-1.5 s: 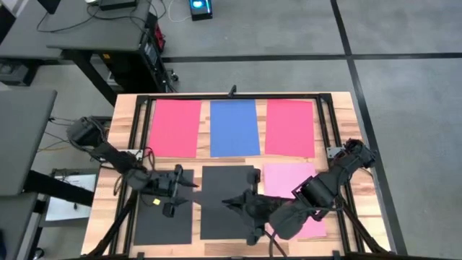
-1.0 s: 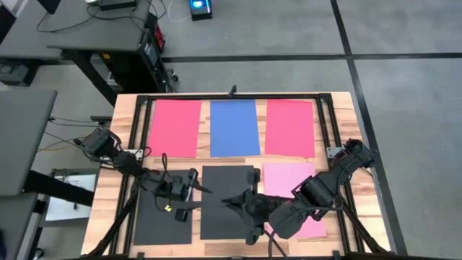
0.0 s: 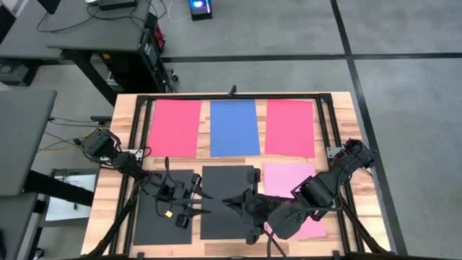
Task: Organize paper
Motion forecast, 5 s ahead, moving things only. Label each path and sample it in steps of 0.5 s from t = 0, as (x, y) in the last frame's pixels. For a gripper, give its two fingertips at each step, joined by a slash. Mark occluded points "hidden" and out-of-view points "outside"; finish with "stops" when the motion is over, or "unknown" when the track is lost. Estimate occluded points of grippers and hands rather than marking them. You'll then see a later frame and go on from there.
black paper sheet: (206, 200) (210, 199) (213, 197) (217, 196) (224, 197) (222, 210) (225, 212) (229, 210) stops
robot's left gripper: (214, 200)/(211, 210) (209, 201)/(209, 201) (198, 195)/(198, 195) (197, 196)/(197, 196) (202, 198)/(202, 198) (203, 214)/(203, 214) (205, 211)/(205, 211) (208, 198)/(208, 198) (207, 193)/(207, 193) stops
robot's right gripper: (224, 200)/(224, 200) (228, 206)/(228, 206) (219, 212)/(219, 212) (238, 186)/(238, 186) (241, 193)/(241, 193) (240, 203)/(240, 203) (244, 202)/(244, 202) (245, 191)/(245, 191) (246, 193)/(246, 193) (244, 190)/(244, 190) (245, 187)/(245, 187)

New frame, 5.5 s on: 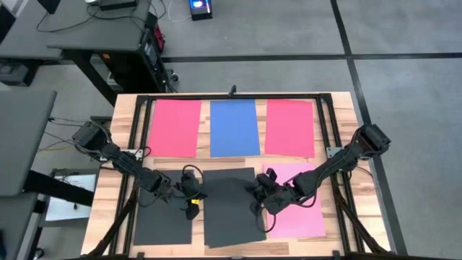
robot's left gripper: (208, 196)/(208, 196) (209, 193)/(209, 193) (208, 193)/(208, 193) (208, 193)/(208, 193) (207, 193)/(207, 194) (202, 188)/(203, 194) (197, 190)/(198, 197) (196, 194)/(197, 201) (198, 195)/(199, 201) (199, 191)/(201, 197) (202, 188)/(204, 195)
robot's right gripper: (246, 189)/(246, 189) (247, 188)/(247, 188) (247, 187)/(247, 187) (247, 186)/(247, 186) (247, 186)/(247, 186) (247, 186)/(247, 186) (246, 187)/(246, 187) (243, 188)/(243, 188) (243, 183)/(243, 183) (243, 182)/(243, 182) (241, 185)/(245, 180)

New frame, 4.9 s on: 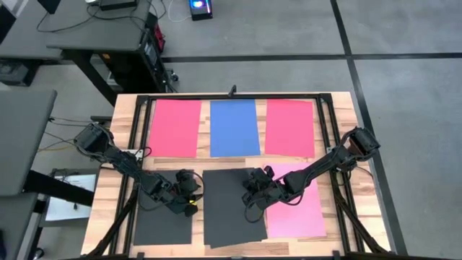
robot's left gripper: (202, 188)/(204, 194) (202, 188)/(203, 195) (201, 189)/(203, 196) (201, 189)/(203, 196) (201, 189)/(203, 196) (199, 200)/(199, 207) (200, 203)/(201, 211) (197, 205)/(197, 212) (200, 204)/(200, 211) (203, 208)/(203, 215) (199, 206)/(199, 213)
robot's right gripper: (241, 184)/(244, 180) (237, 190)/(242, 180) (241, 190)/(246, 180) (242, 190)/(247, 180) (250, 196)/(255, 185) (262, 214)/(262, 212) (261, 211)/(261, 211) (263, 210)/(263, 210) (263, 211)/(263, 211) (261, 213)/(261, 213) (258, 216)/(258, 216)

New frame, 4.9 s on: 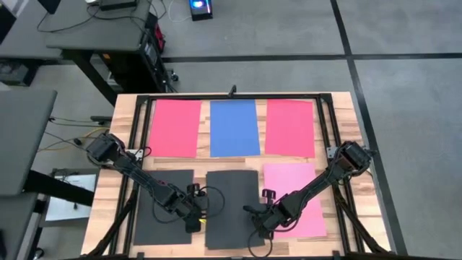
robot's left gripper: (201, 207)/(201, 214) (199, 206)/(199, 213) (198, 205)/(198, 212) (200, 187)/(200, 194) (202, 180)/(202, 186) (205, 178)/(204, 185) (206, 174)/(206, 180) (204, 173)/(204, 180) (202, 173)/(203, 180) (202, 171)/(203, 178) (205, 165)/(206, 171)
robot's right gripper: (258, 216)/(258, 216) (260, 215)/(260, 215) (261, 209)/(261, 209) (262, 201)/(262, 201) (260, 197)/(260, 197) (257, 187)/(257, 187) (259, 181)/(259, 181) (259, 181)/(259, 181) (260, 183)/(260, 183) (261, 184)/(261, 184) (258, 192)/(258, 192)

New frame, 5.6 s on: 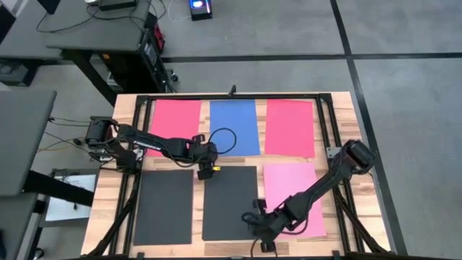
robot's left gripper: (211, 153)/(212, 160) (211, 157)/(211, 157) (211, 158)/(211, 158) (210, 162)/(210, 162) (209, 165)/(209, 165) (207, 170)/(207, 170) (207, 169)/(207, 169) (207, 167)/(207, 167) (207, 161)/(207, 161) (202, 149)/(202, 149) (192, 140)/(194, 147)
robot's right gripper: (250, 233)/(250, 233) (247, 240)/(247, 240) (248, 250)/(248, 250) (248, 255)/(248, 255) (248, 245)/(248, 245) (247, 243)/(247, 243) (246, 241)/(246, 241) (247, 244)/(247, 244) (249, 250)/(249, 250) (250, 228)/(250, 228) (242, 193)/(242, 193)

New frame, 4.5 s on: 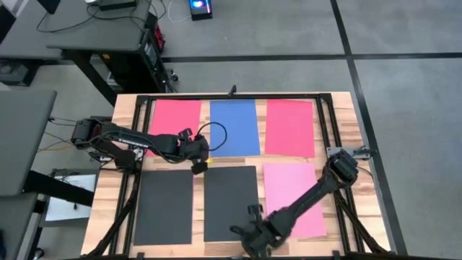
robot's left gripper: (202, 149)/(202, 149) (192, 140)/(194, 147) (189, 141)/(191, 150) (192, 147)/(193, 156) (191, 149)/(192, 158) (189, 144)/(190, 153) (189, 142)/(190, 151) (191, 143)/(192, 151) (189, 142)/(191, 148) (191, 147)/(192, 150) (194, 147)/(194, 147)
robot's right gripper: (250, 228)/(250, 228) (242, 193)/(242, 193) (254, 157)/(254, 157) (251, 147)/(251, 147) (251, 150)/(251, 150) (251, 150)/(251, 150) (251, 150)/(251, 150) (251, 150)/(251, 150) (251, 150)/(251, 150) (251, 150)/(251, 150) (247, 147)/(247, 147)

